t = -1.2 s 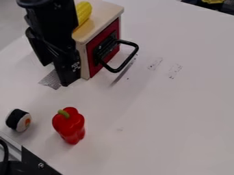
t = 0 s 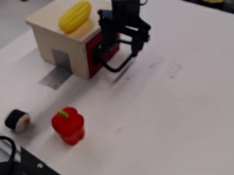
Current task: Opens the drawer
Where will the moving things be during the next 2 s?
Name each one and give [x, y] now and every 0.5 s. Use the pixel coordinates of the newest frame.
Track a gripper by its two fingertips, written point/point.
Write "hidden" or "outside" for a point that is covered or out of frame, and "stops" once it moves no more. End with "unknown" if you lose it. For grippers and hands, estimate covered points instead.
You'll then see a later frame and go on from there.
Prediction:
wooden drawer with red front: [86, 42] [86, 42] [90, 43] [114, 52] [128, 57]
black robot gripper: [104, 49]/[134, 57] [115, 62]/[136, 68] [126, 71]/[136, 75] [154, 81]/[161, 84] [166, 77]/[181, 86]

